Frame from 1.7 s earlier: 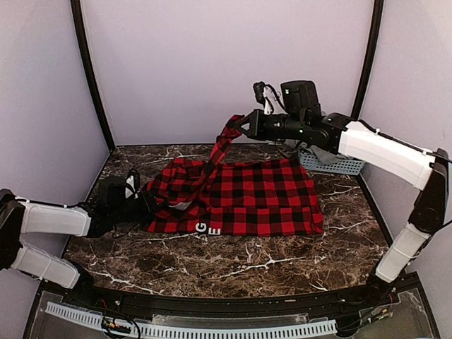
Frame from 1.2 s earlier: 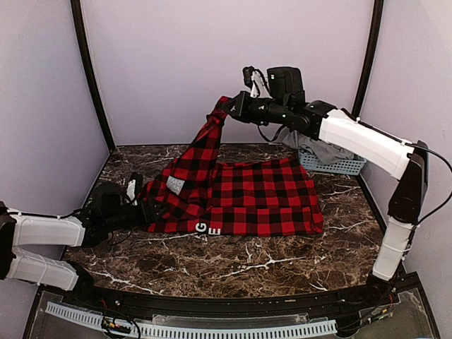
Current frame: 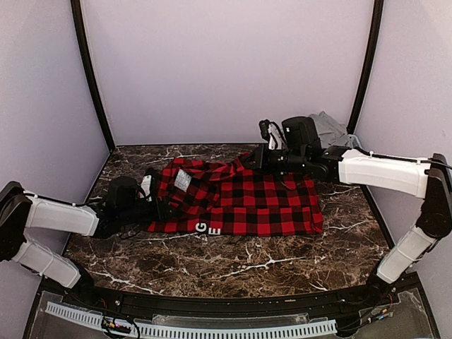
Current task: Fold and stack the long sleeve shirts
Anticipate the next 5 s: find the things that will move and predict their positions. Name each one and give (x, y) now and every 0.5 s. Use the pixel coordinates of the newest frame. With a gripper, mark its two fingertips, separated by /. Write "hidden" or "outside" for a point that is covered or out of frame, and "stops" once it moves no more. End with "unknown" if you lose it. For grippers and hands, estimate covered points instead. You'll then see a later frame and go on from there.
red and black plaid shirt: (235, 198) (235, 198) (235, 198) (235, 198) (235, 198) (235, 198) (235, 198) (235, 205) (234, 216) (231, 221) (230, 221)
left gripper: (174, 207)/(173, 213) (172, 203)/(172, 211) (172, 201)/(172, 209) (174, 202)/(174, 210) (177, 203)/(176, 211) (182, 209)/(180, 217) (185, 213)/(184, 219) (183, 222)/(183, 226) (177, 234)/(176, 239) (178, 216)/(177, 223) (188, 194)/(186, 202)
right gripper: (242, 160)/(242, 163) (257, 186)/(257, 190) (271, 204)/(272, 208) (281, 208)/(283, 212) (291, 212)/(293, 217) (295, 204)/(297, 211) (286, 207)/(288, 213) (286, 220)/(288, 225) (295, 229)/(297, 233) (289, 209)/(291, 216) (280, 198)/(282, 205)

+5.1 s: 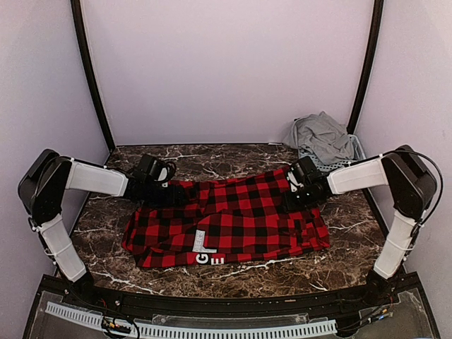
left gripper: (190, 194)/(189, 201) (191, 193)/(190, 198) (181, 186)/(181, 190) (171, 179)/(171, 183) (157, 172)/(157, 175) (132, 159)/(132, 162) (131, 159)/(131, 162) (142, 164)/(142, 167) (151, 166)/(151, 168) (153, 165)/(153, 168) (159, 166)/(159, 169)
right gripper: (280, 202)/(283, 208) (290, 213)/(292, 219) (291, 200)/(294, 207) (292, 187)/(296, 194) (293, 177)/(298, 184) (295, 177)/(300, 185) (293, 170)/(297, 179) (288, 171)/(293, 180) (285, 181)/(292, 187) (290, 184)/(296, 189) (300, 174)/(302, 178)

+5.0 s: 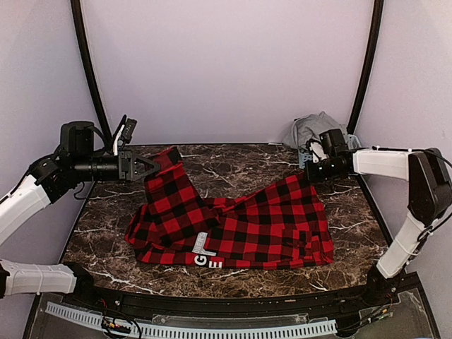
red and black plaid shirt: (230, 222) (223, 219) (223, 221) (223, 222) (225, 224) (229, 229) stops
left gripper: (160, 166)/(160, 169) (150, 139)/(150, 141) (151, 142)/(151, 145) (158, 148)/(158, 151) (176, 153)/(176, 155) (203, 173)/(202, 176) (226, 195)/(225, 198) (232, 196)/(231, 199) (231, 198)/(229, 202) (226, 191)/(221, 199) (205, 171)/(198, 179)
right gripper: (301, 173)/(302, 177) (311, 198)/(312, 202) (302, 201)/(303, 206) (291, 207)/(294, 213) (285, 213)/(290, 221) (272, 205)/(280, 217) (255, 214)/(262, 224) (234, 223)/(242, 234) (232, 217)/(238, 224) (238, 225)/(243, 230) (247, 214)/(250, 217)

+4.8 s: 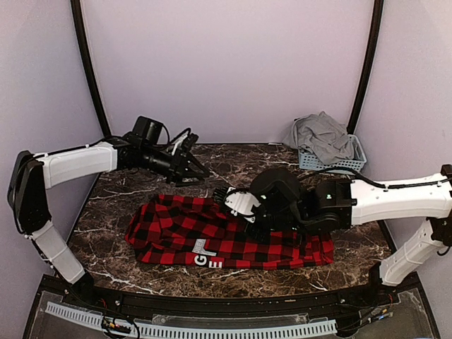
left gripper: (210, 173)/(202, 182) (193, 167)/(189, 173) (186, 168)/(182, 173) (184, 175)/(179, 181) (187, 190)/(182, 196) (191, 196)/(186, 203) (195, 210)/(189, 217) (194, 220)/(189, 228) (192, 222)/(188, 230) (191, 222)/(188, 229) (195, 211)/(192, 220)
right gripper: (245, 230)/(248, 232) (252, 181)/(254, 185) (265, 175)/(268, 179) (283, 199)/(286, 202) (289, 203)/(292, 207) (293, 207)/(297, 211) (298, 207)/(303, 212) (285, 202)/(290, 209) (274, 207)/(279, 214) (275, 216)/(279, 222) (273, 208)/(277, 216)

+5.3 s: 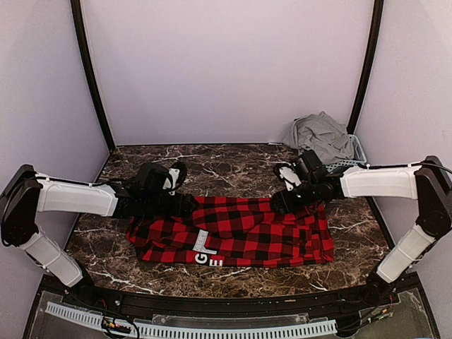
red and black plaid shirt: (231, 231) (231, 231) (231, 232) (231, 232) (232, 233) (233, 230) (236, 224) (231, 227) (230, 228) (230, 226) (237, 222)
left gripper: (198, 203)/(195, 213) (228, 224)/(221, 233) (234, 239)/(227, 247) (236, 234)/(230, 242) (230, 226)/(225, 235) (214, 212)/(210, 220) (207, 190)/(203, 196) (206, 161)/(204, 167) (187, 141)/(184, 150) (177, 170)/(177, 180) (191, 187)/(188, 196)
right gripper: (269, 202)/(274, 211) (264, 208)/(269, 215) (269, 207)/(274, 214) (271, 206)/(275, 213) (273, 209)/(278, 216) (273, 223)/(278, 230) (269, 238)/(273, 244) (234, 246)/(240, 254) (207, 194)/(214, 203) (204, 175)/(208, 182) (219, 167)/(222, 172)

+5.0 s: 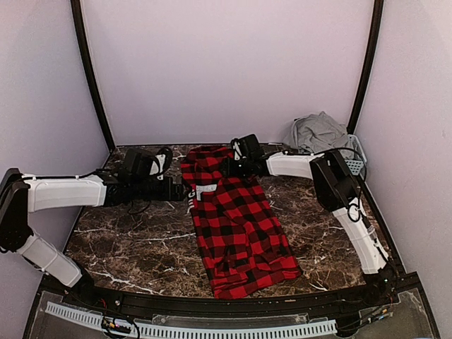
red and black plaid shirt: (237, 222) (244, 213) (245, 210) (245, 210) (244, 211) (238, 219) (235, 222) (235, 222) (235, 225) (237, 220) (237, 210)
left gripper: (191, 187)/(188, 196) (205, 207)/(201, 217) (211, 249)/(200, 259) (220, 270)/(208, 278) (221, 271)/(215, 275) (210, 278)/(205, 281) (204, 280)/(201, 283) (205, 280)/(202, 283) (203, 278)/(200, 280) (207, 246)/(204, 248) (213, 203)/(210, 206)
right gripper: (220, 167)/(222, 172) (235, 161)/(237, 166) (266, 158)/(267, 168) (275, 199)/(279, 209) (272, 237)/(280, 246) (264, 276)/(274, 285) (262, 293)/(271, 302) (260, 291)/(267, 298) (261, 293)/(266, 297) (266, 263)/(270, 266) (263, 210)/(266, 213)

